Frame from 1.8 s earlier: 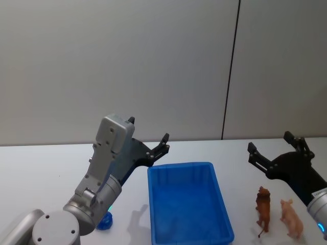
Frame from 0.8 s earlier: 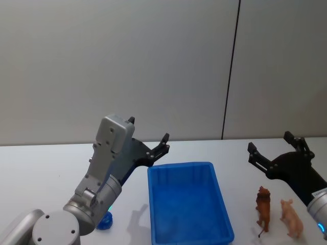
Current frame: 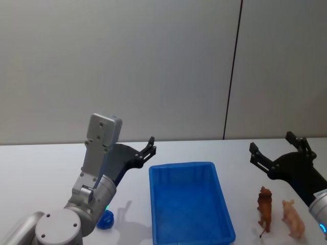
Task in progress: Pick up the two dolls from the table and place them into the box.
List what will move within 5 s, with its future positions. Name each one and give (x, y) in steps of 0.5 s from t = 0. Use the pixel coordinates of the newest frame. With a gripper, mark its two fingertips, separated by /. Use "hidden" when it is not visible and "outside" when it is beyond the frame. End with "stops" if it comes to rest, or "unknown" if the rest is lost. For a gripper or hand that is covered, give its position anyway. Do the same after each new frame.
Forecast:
small blue toy: (104, 219) (104, 219) (104, 219) (104, 219) (104, 219) (104, 219) (104, 219) (104, 218) (105, 207) (110, 190) (129, 175)
robot's left gripper: (115, 129)/(148, 138) (103, 152)/(134, 159) (97, 173)/(127, 179) (93, 194)/(122, 199) (90, 207)/(118, 212) (88, 210)/(116, 216) (90, 212)/(113, 217) (95, 212)/(110, 216) (95, 206)/(108, 210) (99, 184)/(110, 187) (118, 166)/(127, 170)

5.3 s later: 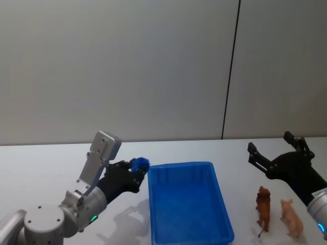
small blue toy: (140, 166) (163, 167) (175, 226) (200, 237) (205, 237) stops
robot's left gripper: (135, 161)/(143, 165) (158, 155)/(173, 165) (156, 149)/(179, 165) (137, 141)/(162, 156) (123, 137)/(149, 151) (118, 136)/(145, 149) stops
robot's right gripper: (250, 148)/(283, 136) (250, 148)/(283, 136) (250, 148)/(283, 136) (250, 148)/(283, 136) (250, 148)/(283, 136) (260, 150)/(294, 141) (272, 163)/(306, 157) (283, 180)/(317, 176) (291, 197)/(324, 193) (293, 209)/(324, 203) (289, 218)/(319, 212)

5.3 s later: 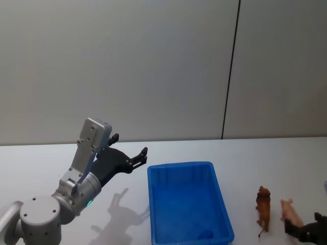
pink toy pig: (292, 219) (293, 219) (293, 218) (300, 202) (287, 179) (250, 187) (208, 202) (179, 216) stops
robot's right gripper: (286, 223)/(315, 217) (282, 226)/(298, 221) (285, 227)/(296, 224) (292, 211)/(304, 208) (281, 188)/(293, 184) (253, 178)/(264, 172) (216, 180)/(228, 170) (181, 193)/(201, 171) (187, 189)/(210, 168) (210, 187)/(237, 171) (235, 194)/(265, 183)

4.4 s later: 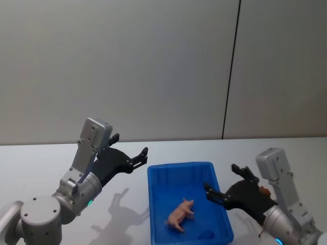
pink toy pig: (180, 215) (180, 215) (180, 215) (180, 215) (180, 215) (180, 215) (180, 215) (180, 215) (180, 215) (178, 217) (176, 220)
brown toy lion: (264, 208) (264, 208) (264, 208) (264, 208) (264, 208) (263, 208) (261, 208) (263, 191) (256, 170) (223, 180) (190, 190)
robot's right gripper: (205, 187)/(231, 169) (230, 192)/(259, 179) (251, 205)/(282, 196) (251, 212)/(282, 205) (249, 211)/(279, 205) (249, 211)/(276, 207) (251, 214)/(264, 212) (256, 199)/(265, 198) (248, 177)/(257, 175) (223, 170)/(231, 167) (181, 177)/(198, 165)

